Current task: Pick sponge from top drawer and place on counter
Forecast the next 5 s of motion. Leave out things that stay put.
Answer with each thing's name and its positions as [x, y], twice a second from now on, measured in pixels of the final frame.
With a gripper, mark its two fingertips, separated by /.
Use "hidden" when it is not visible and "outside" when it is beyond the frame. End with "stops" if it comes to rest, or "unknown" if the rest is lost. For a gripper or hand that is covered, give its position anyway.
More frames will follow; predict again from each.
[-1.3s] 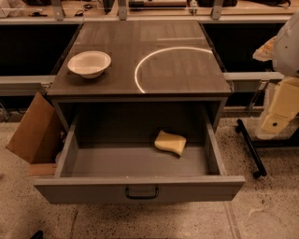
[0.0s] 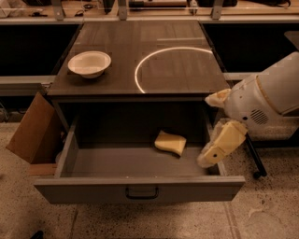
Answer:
robot gripper with yellow fingers: [206, 100]/[201, 163] [203, 107]/[196, 167] [201, 114]/[192, 171] [199, 116]/[187, 171] [195, 116]/[183, 168] [191, 116]/[179, 164] [186, 114]/[175, 161] [183, 115]/[173, 160] [180, 117]/[170, 160] [176, 120]/[167, 162] [174, 125]/[165, 162]

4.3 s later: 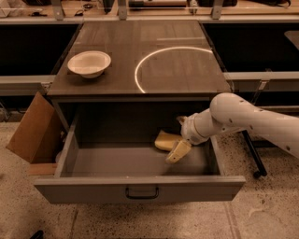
yellow sponge: [170, 143] [170, 143] [170, 143] [170, 145] [174, 141] [189, 131] [200, 121] [206, 108] [201, 87] [193, 69] [184, 59]
robot gripper with yellow fingers: [177, 119]/[167, 162] [175, 123]/[166, 162] [172, 128]/[164, 163] [171, 135]/[167, 156] [172, 132]/[169, 148] [189, 121]/[185, 139] [200, 110]/[196, 130] [206, 97]/[201, 117] [202, 77]/[197, 97] [195, 59]/[189, 77] [187, 50]/[180, 66]

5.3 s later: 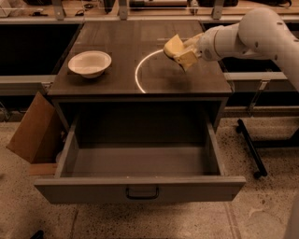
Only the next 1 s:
yellow sponge: [178, 52] [177, 56] [175, 60]
robot gripper with yellow fingers: [182, 44]/[175, 58] [186, 38]/[172, 59] [190, 32]/[169, 59]

